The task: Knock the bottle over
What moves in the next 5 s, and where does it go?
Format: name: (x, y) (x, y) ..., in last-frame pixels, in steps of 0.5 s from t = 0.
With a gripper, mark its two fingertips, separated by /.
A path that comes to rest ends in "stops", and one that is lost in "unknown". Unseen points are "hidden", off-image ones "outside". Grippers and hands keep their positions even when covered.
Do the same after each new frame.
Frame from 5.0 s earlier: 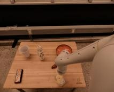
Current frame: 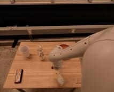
robot's right gripper: (56, 77)/(58, 62) (56, 77)/(57, 61) (55, 76)/(57, 61) (55, 75)/(56, 60) (54, 74)/(55, 59) (53, 72)/(54, 57) (53, 71)/(53, 56) (52, 71)/(52, 56) (52, 70)/(51, 55) (51, 69)/(51, 54) (51, 68)/(51, 54)

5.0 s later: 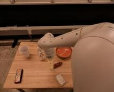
robot's right gripper: (51, 68)/(51, 54) (51, 68)/(51, 54) (52, 67)/(51, 53) (52, 67)/(50, 53) (51, 66)/(50, 53) (51, 66)/(50, 52) (51, 65)/(50, 52) (51, 65)/(50, 51) (51, 64)/(50, 51) stops

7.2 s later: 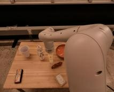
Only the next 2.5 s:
white bottle with printed label: (41, 53) (41, 53) (41, 53) (37, 53) (30, 54) (27, 55)
robot's right gripper: (51, 63)/(49, 50) (50, 63)/(47, 51) (49, 62)/(43, 52) (45, 61)/(39, 51) (40, 62)/(33, 53) (38, 62)/(30, 54)

